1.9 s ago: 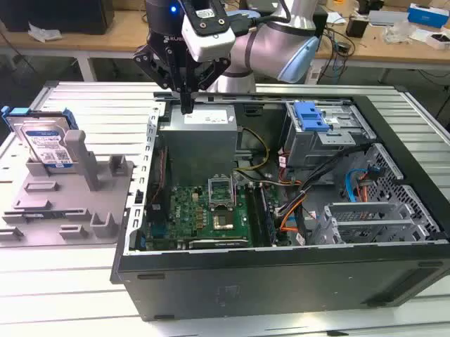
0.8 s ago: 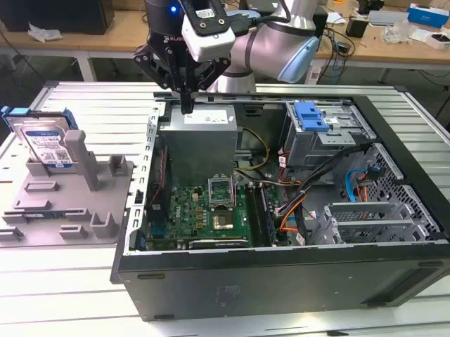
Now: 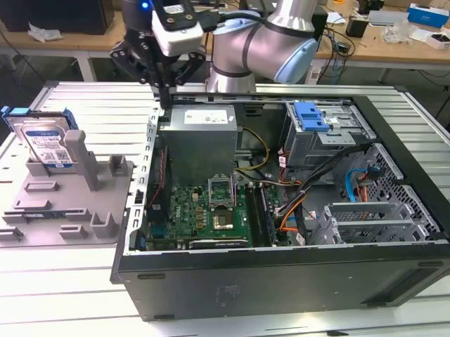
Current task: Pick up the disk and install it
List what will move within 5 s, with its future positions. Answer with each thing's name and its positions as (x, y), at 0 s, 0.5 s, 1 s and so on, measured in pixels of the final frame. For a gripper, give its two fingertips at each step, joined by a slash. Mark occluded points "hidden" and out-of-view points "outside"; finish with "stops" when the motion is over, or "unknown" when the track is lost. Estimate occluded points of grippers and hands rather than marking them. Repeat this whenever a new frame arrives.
gripper: (166, 104)/(165, 104) (148, 102)/(148, 102) (126, 101)/(125, 101) (113, 98)/(113, 98) (100, 95)/(99, 95) (86, 94)/(85, 93) (64, 92)/(64, 92) (53, 91)/(53, 91) stops

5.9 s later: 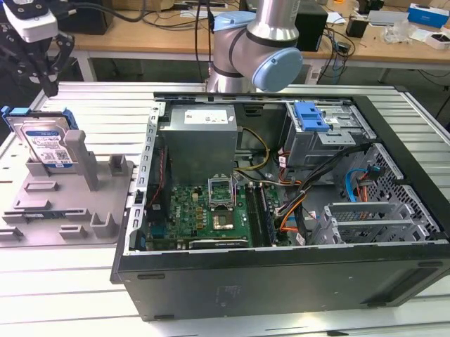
gripper: (52, 93)/(52, 93) (56, 92)/(47, 94) (63, 90)/(38, 95) (62, 89)/(38, 96) (61, 89)/(38, 97) (60, 89)/(38, 98) (59, 89)/(38, 99) (57, 89)/(39, 99) (56, 89)/(39, 100) (54, 89)/(40, 101) (52, 89)/(41, 101)

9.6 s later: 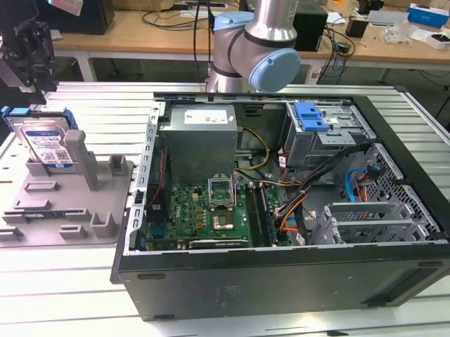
gripper: (49, 90)/(39, 101) (39, 88)/(28, 99) (33, 88)/(22, 100) (25, 91)/(14, 102) (22, 95)/(11, 107) (23, 98)/(11, 110) (24, 98)/(13, 110) (24, 100)/(12, 112) (24, 102)/(13, 114) stops

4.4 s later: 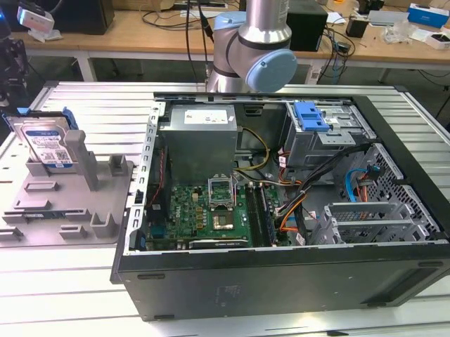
gripper: (25, 103)/(14, 115) (25, 103)/(14, 115) (25, 104)/(14, 116) (26, 104)/(15, 116) (26, 105)/(16, 117) (27, 106)/(16, 118) (28, 108)/(17, 120) (28, 109)/(18, 121) (29, 110)/(19, 122) (30, 112)/(19, 124) (31, 113)/(21, 126)

